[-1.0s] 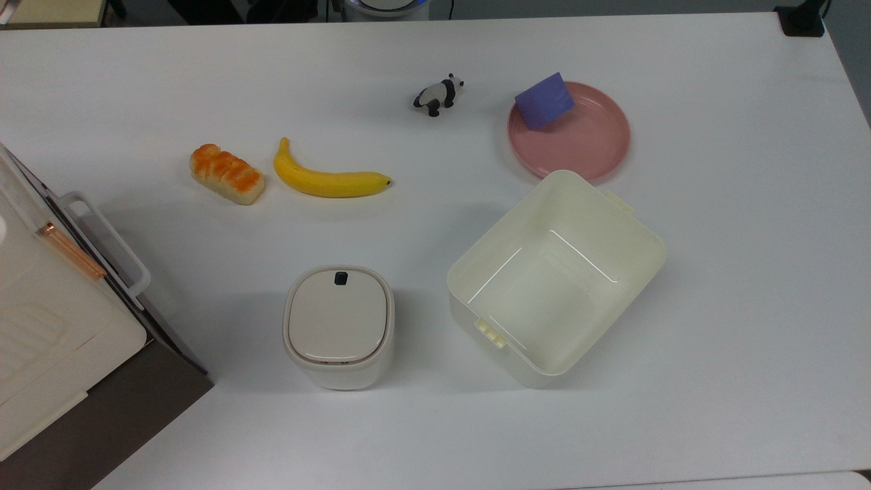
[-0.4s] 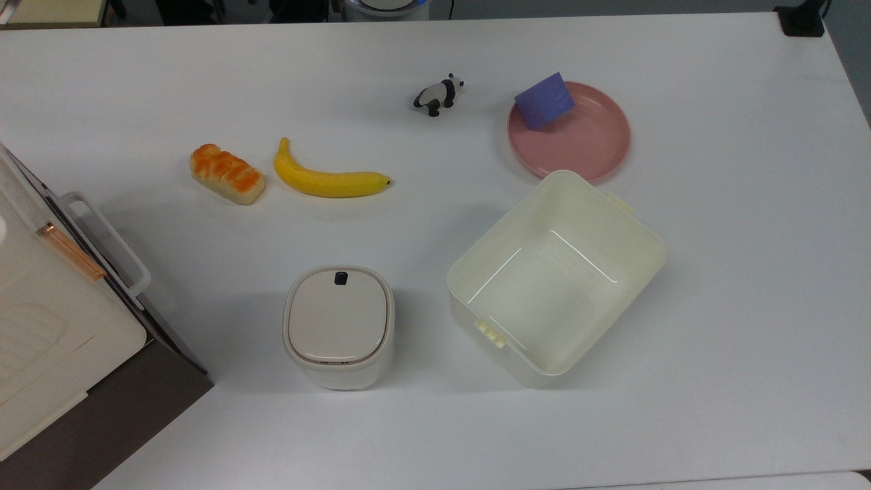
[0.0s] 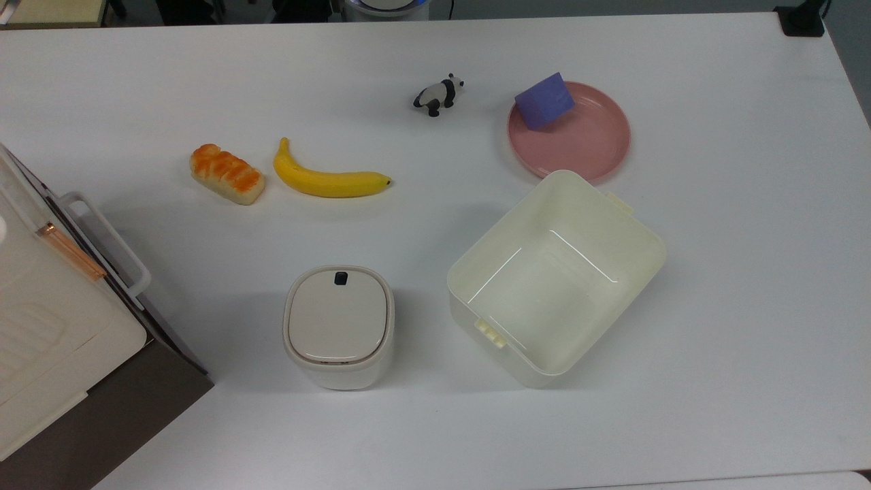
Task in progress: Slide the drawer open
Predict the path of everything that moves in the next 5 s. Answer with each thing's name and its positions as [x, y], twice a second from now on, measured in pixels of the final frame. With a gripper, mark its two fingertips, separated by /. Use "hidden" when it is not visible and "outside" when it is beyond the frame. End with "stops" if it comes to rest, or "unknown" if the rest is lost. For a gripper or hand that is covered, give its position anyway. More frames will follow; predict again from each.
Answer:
gripper: outside/[333, 6] [250, 0]/[328, 5] [178, 32]/[259, 22] [138, 80]/[218, 70] [116, 138]/[195, 129] [106, 177]/[181, 166] [83, 194]/[159, 186] [80, 200]/[154, 192] [63, 202]/[140, 198] [63, 203]/[139, 199] [88, 221]/[161, 214]

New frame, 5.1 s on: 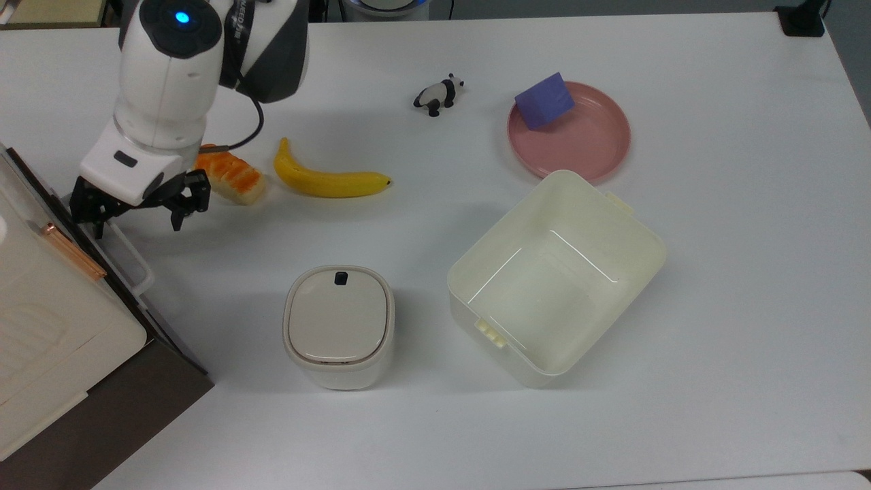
wooden drawer with white handle: [57, 275] [62, 272] [76, 264] [92, 254] [117, 238] [124, 234] stops
gripper: [100, 232]/[172, 225] [104, 236]/[176, 231] [141, 248]/[212, 247] [161, 244]/[231, 242] [202, 236]/[269, 230] [209, 231]/[276, 227] [177, 207]/[252, 210] [185, 115]/[265, 123] outside outside/[317, 8] [244, 13]/[318, 28]

